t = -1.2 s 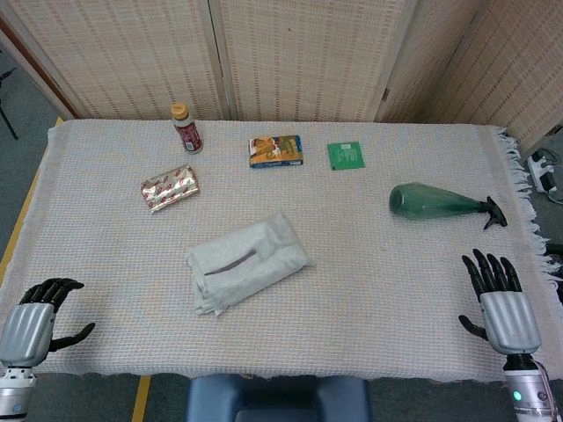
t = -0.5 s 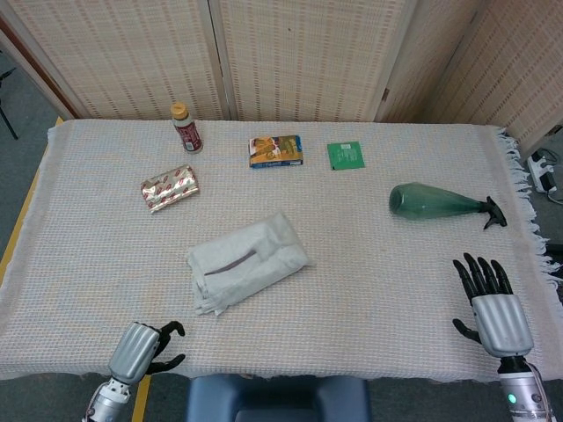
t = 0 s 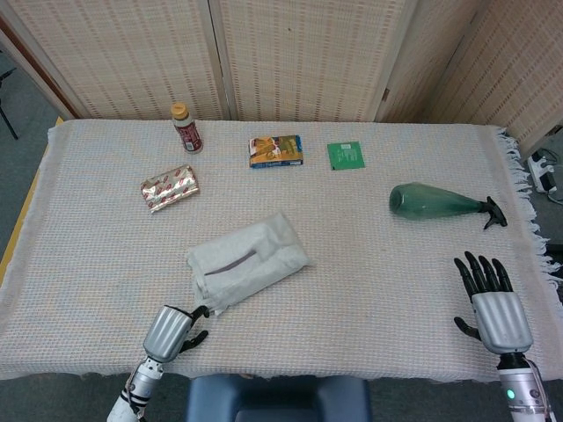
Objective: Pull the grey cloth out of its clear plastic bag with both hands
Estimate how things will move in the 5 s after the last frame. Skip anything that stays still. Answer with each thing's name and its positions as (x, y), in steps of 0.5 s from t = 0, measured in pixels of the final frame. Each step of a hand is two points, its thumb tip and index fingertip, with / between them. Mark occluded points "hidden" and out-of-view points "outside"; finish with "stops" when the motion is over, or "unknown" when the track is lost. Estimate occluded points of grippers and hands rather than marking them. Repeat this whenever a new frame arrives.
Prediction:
left robot hand: (207, 332)/(208, 316) (211, 322)/(211, 308) (211, 317)/(209, 306) (211, 313)/(208, 307) (209, 312)/(206, 308) (206, 312)/(203, 309) (208, 315)/(205, 312) (209, 315)/(207, 311) (209, 314)/(206, 310) stops
right robot hand: (456, 318)/(456, 259) (455, 320)/(455, 260) (453, 324)/(452, 264) (454, 327)/(451, 267) (453, 329)/(450, 268) (439, 326)/(433, 270) (390, 310)/(384, 270) (350, 283)/(347, 265) (326, 268)/(325, 259) (317, 266)/(316, 260) (313, 266)/(312, 261)

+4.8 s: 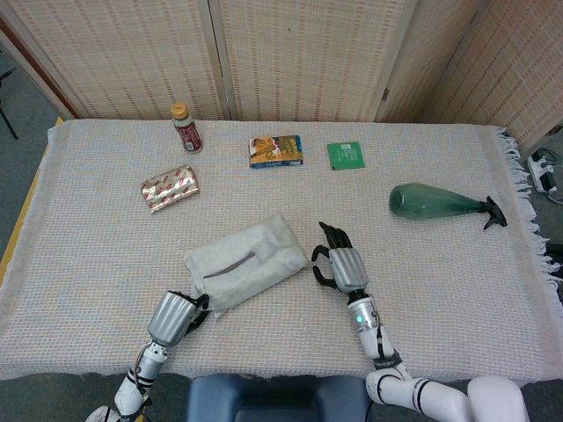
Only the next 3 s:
grey cloth with maroon stripe: (245, 264) (245, 264) (239, 264) (227, 268) (199, 277) (187, 282) (186, 282)
clear plastic bag: (246, 263) (246, 262) (251, 259) (264, 254) (297, 253) (322, 258) (323, 260)
left robot hand: (208, 311)/(204, 309) (205, 309)/(202, 305) (194, 304)/(190, 301) (167, 295)/(164, 292) (130, 294)/(127, 291) (129, 305)/(121, 281) (142, 317)/(128, 262)
right robot hand: (315, 266)/(313, 260) (311, 266)/(309, 261) (315, 264)/(314, 259) (329, 257)/(329, 252) (363, 252)/(363, 247) (402, 268)/(403, 242) (427, 287)/(428, 229)

